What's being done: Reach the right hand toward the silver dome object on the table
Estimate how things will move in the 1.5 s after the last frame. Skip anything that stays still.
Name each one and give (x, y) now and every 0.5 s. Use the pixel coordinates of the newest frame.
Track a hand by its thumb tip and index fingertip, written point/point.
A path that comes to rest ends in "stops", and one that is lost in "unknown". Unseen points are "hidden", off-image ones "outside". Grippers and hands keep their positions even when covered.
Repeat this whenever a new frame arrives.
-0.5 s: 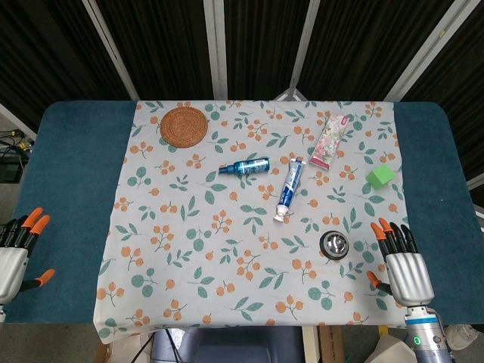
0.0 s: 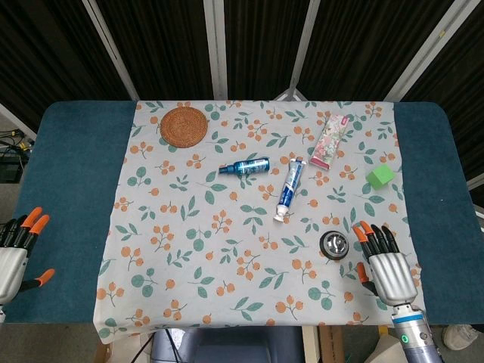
right robot hand: (360, 263)/(354, 227) (349, 261)/(338, 229) (349, 263)/(338, 232) (349, 275)/(337, 240)

